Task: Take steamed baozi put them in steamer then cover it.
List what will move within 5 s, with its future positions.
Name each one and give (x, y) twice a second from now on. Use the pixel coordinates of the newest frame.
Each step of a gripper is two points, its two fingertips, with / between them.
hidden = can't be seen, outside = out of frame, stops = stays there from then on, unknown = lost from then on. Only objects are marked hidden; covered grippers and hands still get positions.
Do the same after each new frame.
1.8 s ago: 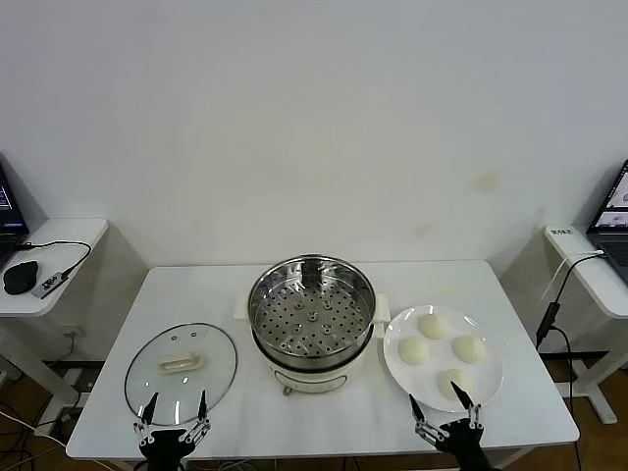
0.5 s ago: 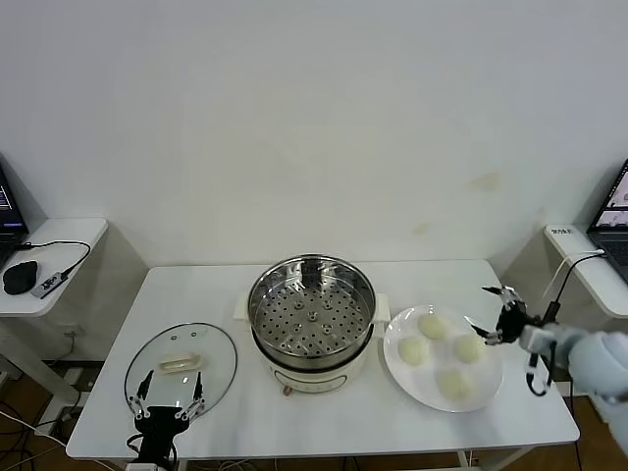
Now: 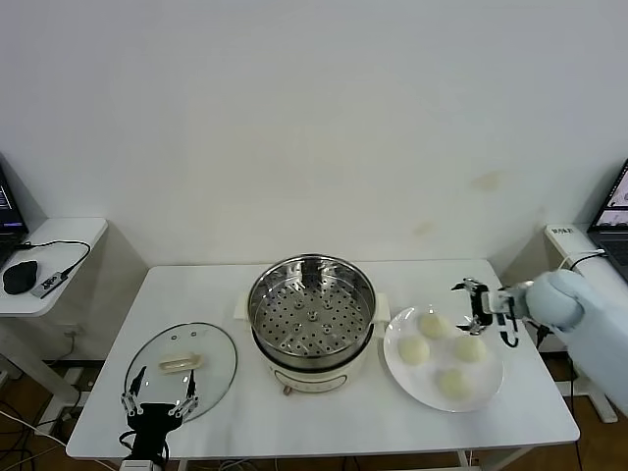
white baozi: (434, 326) (434, 326) (435, 324) (436, 322) (438, 320) (398, 290) (358, 260) (329, 250) (315, 270) (307, 283) (306, 284)
robot's left gripper: (148, 365)/(195, 368) (146, 364)/(193, 367) (141, 362)/(188, 365) (140, 360)/(187, 363) (139, 357)/(187, 361) (143, 355)/(189, 359) (142, 362)/(188, 363) (134, 367)/(180, 363) stops
robot's right gripper: (449, 294)/(453, 329) (436, 310)/(445, 342) (434, 311)/(442, 341) (435, 315)/(440, 336) (439, 311)/(443, 327) (433, 260)/(436, 279) (369, 223)/(374, 242) (315, 249)/(326, 266) (305, 268)/(320, 281) (299, 277)/(319, 289) (296, 266)/(327, 283)

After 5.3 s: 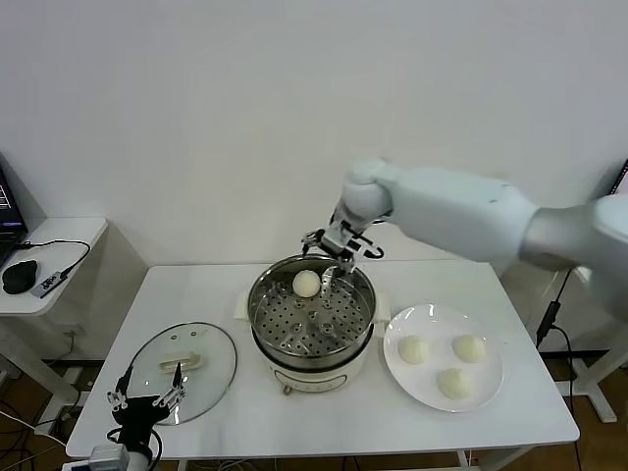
white baozi: (413, 350) (413, 350) (413, 350) (413, 350) (413, 350) (412, 349) (412, 340) (412, 296) (360, 297) (308, 297) (281, 307)
robot's left gripper: (134, 364)/(180, 361) (130, 357)/(176, 354) (131, 354)/(177, 352) (130, 355)/(176, 353) (133, 356)/(178, 355) (135, 357)/(180, 355) (133, 355)/(179, 353) (137, 351)/(183, 349) (133, 347)/(180, 346) (123, 348)/(170, 346) (120, 348)/(168, 346)
robot's right gripper: (311, 254)/(340, 279) (390, 254)/(407, 289) (425, 294)/(437, 329) (415, 319)/(426, 352) (408, 333)/(418, 366) (409, 340)/(418, 367) (410, 331)/(418, 354) (408, 282)/(415, 308) (353, 250)/(358, 279) (299, 278)/(303, 306) (281, 299)/(283, 326)

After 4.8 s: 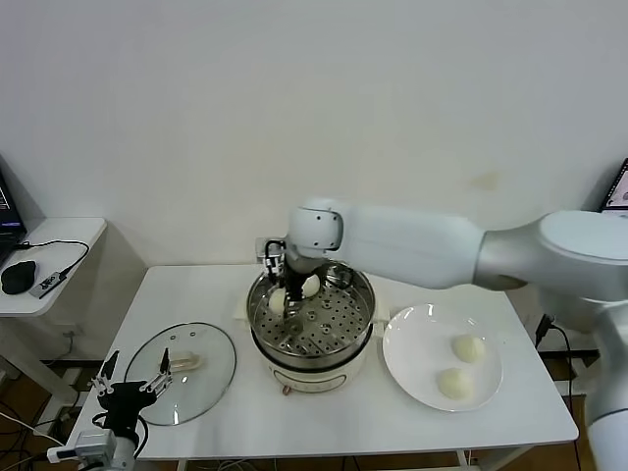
white baozi: (454, 384) (454, 384) (454, 384) (454, 384) (454, 384) (454, 384) (454, 384) (453, 382) (461, 352) (446, 285) (361, 265)
robot's left gripper: (121, 348)/(168, 346) (120, 348)/(168, 345) (123, 344)/(171, 342) (135, 344)/(183, 344) (145, 351)/(191, 351) (143, 357)/(189, 357) (139, 359)/(185, 358) (138, 357)/(185, 357) (140, 356)/(186, 355) (140, 353)/(186, 353) (133, 355)/(180, 354)
robot's right gripper: (283, 293)/(285, 320) (280, 298)/(282, 329) (303, 272)/(311, 307) (389, 275)/(405, 312) (447, 330)/(465, 368) (457, 360)/(472, 398) (453, 367)/(466, 402) (453, 370)/(462, 397) (461, 340)/(468, 366) (443, 273)/(448, 298) (356, 255)/(367, 282)

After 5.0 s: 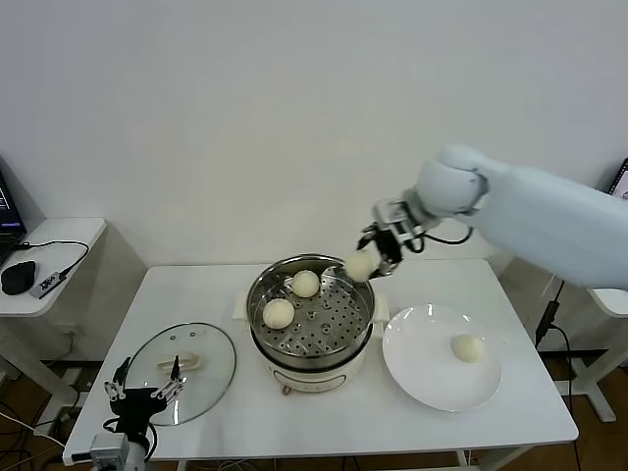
white baozi: (361, 265) (334, 298) (312, 328) (312, 339) stops
white baozi: (469, 348) (469, 348) (469, 348) (469, 348) (469, 348) (469, 348) (469, 348) (469, 348) (469, 348) (469, 347) (460, 339)
robot's left gripper: (133, 355)/(180, 354) (125, 355)/(172, 353) (120, 358)/(167, 354) (121, 358)/(168, 355) (118, 355)/(166, 352) (125, 353)/(171, 351) (130, 350)/(177, 350) (128, 354)/(174, 353) stops
robot's right gripper: (356, 255)/(367, 282) (310, 297)/(329, 318) (301, 323)/(326, 338) (299, 334)/(328, 347) (302, 301)/(337, 322) (359, 262)/(381, 295) (436, 280)/(448, 316) (465, 315)/(475, 349) (467, 329)/(478, 361) (464, 332)/(474, 362) (466, 332)/(474, 356)

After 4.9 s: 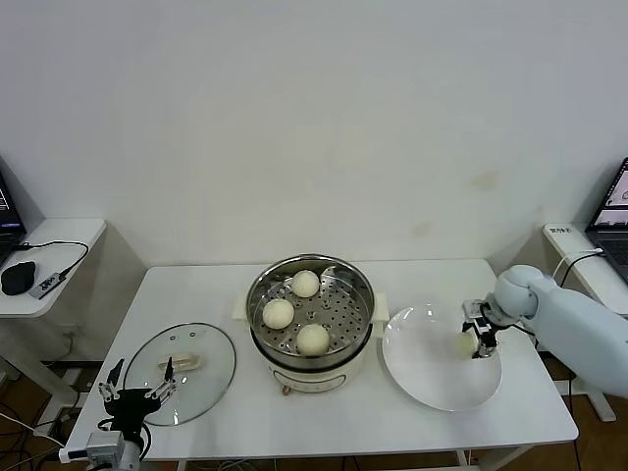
white baozi: (468, 343) (427, 319) (387, 294) (346, 270) (340, 289) (337, 303) stops
robot's left gripper: (126, 356)/(172, 355) (125, 353)/(172, 352) (123, 349)/(170, 348) (118, 350)/(165, 348) (116, 351)/(164, 348) (117, 351)/(164, 348) (118, 351)/(165, 348) (121, 351)/(168, 348) (127, 352)/(173, 350) (117, 332)/(161, 343) (146, 344)/(166, 369)
robot's right gripper: (465, 333)/(473, 358) (466, 308)/(473, 332) (417, 251)/(424, 279) (349, 259)/(352, 287) (339, 285)/(341, 312) (340, 291)/(342, 317) (341, 276)/(342, 311) (333, 248)/(325, 285) (365, 224)/(339, 255) (454, 238)/(414, 253) (526, 291)/(480, 295)

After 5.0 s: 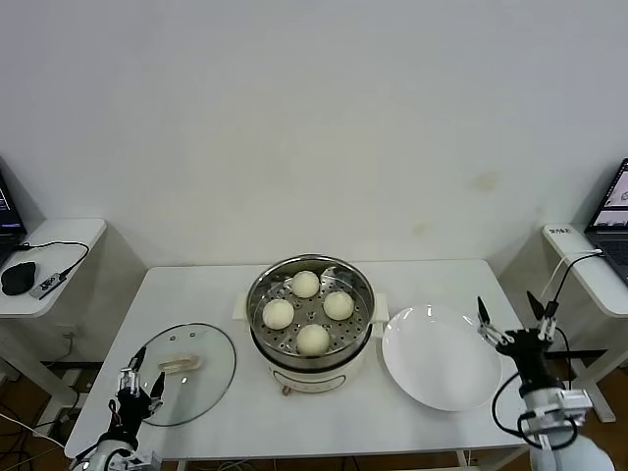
glass lid with cream handle: (181, 374) (181, 374) (180, 373) (177, 368) (162, 357) (148, 347) (146, 336) (191, 322) (237, 308) (278, 299) (298, 305)
robot's left gripper: (146, 344)/(166, 369) (163, 342)/(174, 368) (169, 326)/(178, 351) (173, 326)/(180, 344) (176, 335)/(178, 338) (162, 327)/(163, 329) (134, 296)/(135, 298) (181, 266)/(182, 268) (244, 266)/(245, 268) (277, 261)/(277, 264) (298, 265)/(298, 268)
robot's right gripper: (526, 291)/(480, 295) (537, 317)/(490, 318) (533, 329)/(486, 330) (526, 333)/(480, 334) (521, 334)/(475, 335) (520, 331)/(474, 333) (509, 332)/(464, 336) (497, 332)/(453, 337) (496, 333)/(452, 339) (489, 337)/(446, 344) (487, 341)/(444, 348)

